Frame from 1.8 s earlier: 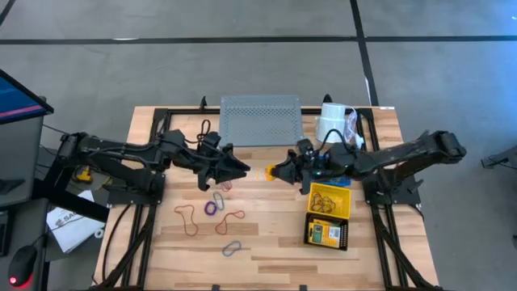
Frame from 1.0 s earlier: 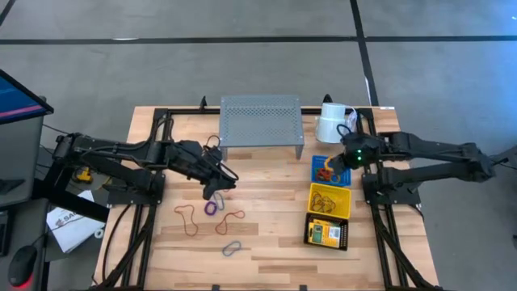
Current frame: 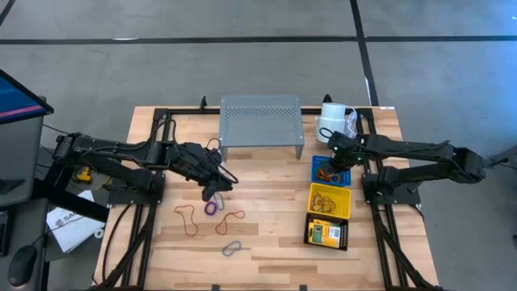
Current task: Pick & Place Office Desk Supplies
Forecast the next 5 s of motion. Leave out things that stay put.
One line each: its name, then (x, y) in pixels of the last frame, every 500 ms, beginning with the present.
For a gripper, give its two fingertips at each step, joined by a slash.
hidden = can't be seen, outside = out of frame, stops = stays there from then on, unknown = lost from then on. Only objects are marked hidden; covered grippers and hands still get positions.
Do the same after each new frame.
red rubber band: hidden hidden hidden hidden (225, 185) (226, 186) (226, 188) hidden hidden (243, 170) (242, 169)
robot's left gripper: (231, 186)/(232, 189) (231, 186)/(231, 189) (235, 196)/(233, 201) (228, 183)/(227, 194) (226, 183)/(224, 194) (226, 183)/(226, 193) (224, 188)/(224, 192) (226, 190)/(226, 190) (242, 183)/(242, 183) (243, 172)/(243, 172) (242, 167)/(242, 167)
robot's right gripper: (329, 170)/(330, 170) (325, 169)/(332, 167) (320, 153)/(324, 151) (320, 160)/(323, 158) (319, 166)/(321, 164) (318, 166)/(320, 164) (315, 164)/(317, 162) (315, 164)/(317, 162) (301, 173)/(301, 169) (269, 182)/(267, 174) (254, 175)/(253, 169)

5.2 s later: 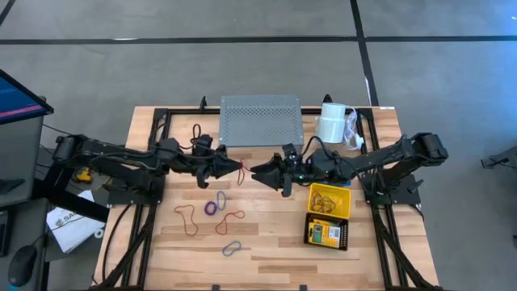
red rubber band: (242, 172) (253, 171) (256, 173) (258, 171) (276, 171) (330, 196) (330, 199) (327, 200) stops
robot's left gripper: (243, 166)/(243, 166) (255, 169)/(255, 169) (257, 169)/(257, 169) (256, 167)/(255, 169) (244, 178)/(234, 185) (225, 192)/(220, 197) (225, 178)/(226, 183) (226, 178)/(227, 183) (226, 178)/(227, 183) (223, 181)/(223, 186) (220, 187)/(221, 192)
robot's right gripper: (252, 175)/(251, 170) (252, 173)/(251, 167) (252, 172)/(251, 171) (254, 170)/(254, 170) (272, 173)/(272, 173) (328, 194)/(328, 194) (335, 204)/(335, 204) (331, 202)/(331, 202) (326, 204)/(333, 200) (322, 203)/(329, 200) (319, 201)/(324, 199)

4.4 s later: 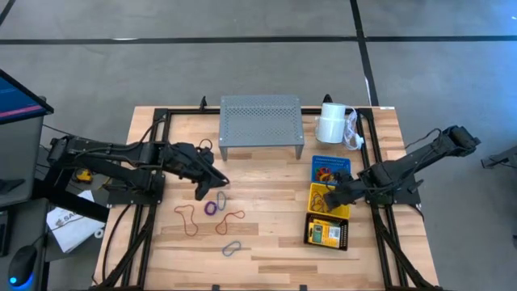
purple hair tie: (211, 208) (211, 208) (211, 208) (211, 208) (211, 208) (211, 208) (211, 207) (218, 204) (232, 197) (240, 190) (245, 185)
robot's left gripper: (224, 180)/(225, 185) (220, 186)/(221, 191) (220, 192)/(221, 197) (204, 205)/(203, 211) (207, 201)/(208, 207) (208, 201)/(209, 206) (208, 200)/(209, 202) (214, 201)/(214, 201) (240, 187)/(240, 188) (246, 181)/(246, 181) (246, 179)/(246, 179)
robot's right gripper: (327, 201)/(336, 198) (320, 202)/(324, 200) (314, 200)/(319, 198) (311, 205)/(314, 203) (310, 206)/(314, 205) (308, 206)/(311, 205) (308, 206)/(311, 205) (301, 199)/(303, 198) (286, 189)/(287, 187) (256, 194)/(256, 192) (249, 193)/(250, 190)

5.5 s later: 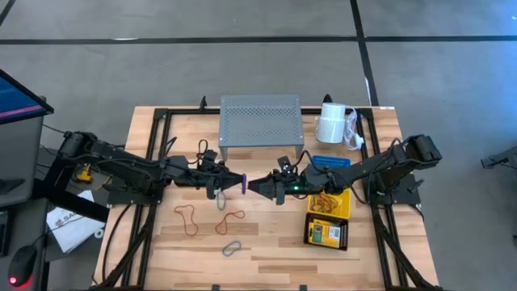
purple hair tie: (244, 184) (249, 184) (251, 184) (253, 185) (285, 177) (327, 173) (330, 172) (327, 170) (325, 170) hidden hidden
robot's left gripper: (246, 179)/(246, 179) (252, 180)/(252, 180) (253, 180)/(253, 180) (252, 183)/(251, 185) (239, 183)/(238, 186) (228, 191)/(228, 192) (222, 193)/(223, 194) (228, 196)/(229, 197) (227, 201)/(229, 204) (222, 205)/(221, 210) (220, 206)/(219, 212)
robot's right gripper: (248, 186)/(249, 183) (242, 185)/(242, 182) (242, 185)/(243, 183) (244, 184)/(244, 183) (272, 176)/(272, 175) (329, 168)/(329, 168) (333, 169)/(333, 169) (328, 168)/(330, 168) (325, 170)/(334, 167) (313, 168)/(320, 166) (306, 163)/(307, 162)

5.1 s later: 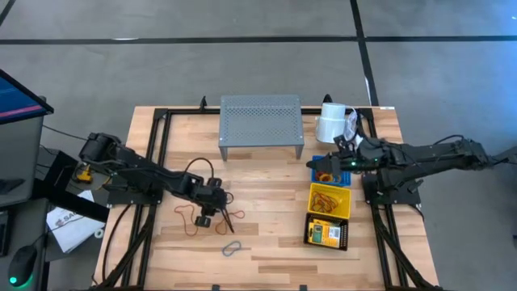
robot's left gripper: (220, 207)/(219, 212) (221, 206)/(220, 209) (225, 206)/(225, 206) (234, 191)/(234, 191) (240, 188)/(240, 188) (240, 184)/(240, 184) (239, 185)/(239, 185) (238, 186)/(238, 186) (238, 186)/(238, 186) (238, 184)/(237, 185) (237, 182)/(234, 184)
robot's right gripper: (306, 165)/(307, 164) (307, 168)/(307, 167) (309, 169)/(308, 167) (296, 189)/(295, 184) (267, 189)/(267, 180) (247, 189)/(248, 180) (240, 188)/(240, 178) (239, 182)/(240, 176) stops

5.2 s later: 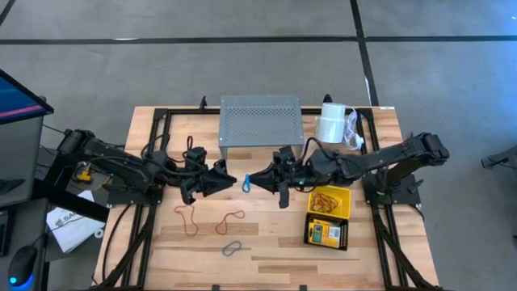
blue rubber band: (246, 184) (290, 177) (313, 187) (337, 196) (335, 199) stops
robot's left gripper: (236, 182)/(233, 185) (216, 185)/(211, 188) (213, 189)/(212, 190) (215, 192)/(214, 193) (220, 195)/(220, 196) (223, 195)/(223, 196) (223, 194)/(223, 195) (223, 194)/(223, 195) (223, 194)/(223, 195) (221, 213)/(221, 214) (223, 209)/(223, 211)
robot's right gripper: (246, 177)/(246, 177) (291, 173)/(291, 173) (337, 187)/(337, 187) (338, 201)/(338, 201) (333, 203)/(333, 203) (332, 201)/(332, 201) (333, 203)/(333, 203) (338, 198)/(344, 195) (331, 198)/(340, 194) (310, 200)/(314, 198) (297, 195)/(298, 194)

